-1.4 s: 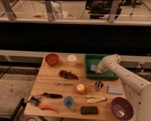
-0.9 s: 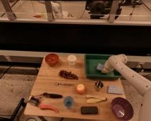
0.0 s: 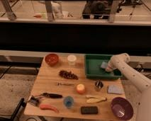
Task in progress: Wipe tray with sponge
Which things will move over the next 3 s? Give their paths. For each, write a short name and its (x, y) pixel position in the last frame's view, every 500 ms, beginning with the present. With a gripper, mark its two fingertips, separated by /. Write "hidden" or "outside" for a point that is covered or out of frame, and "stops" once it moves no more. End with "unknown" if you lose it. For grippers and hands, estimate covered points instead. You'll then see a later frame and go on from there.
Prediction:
blue sponge: (106, 66) (105, 64) (105, 63) (104, 62) (102, 63) (101, 64) (100, 68)
robot's right gripper: (107, 67)/(108, 64) (105, 64)/(106, 60) (107, 64)/(107, 60) (104, 64)/(105, 56) (103, 67)/(104, 53) stops

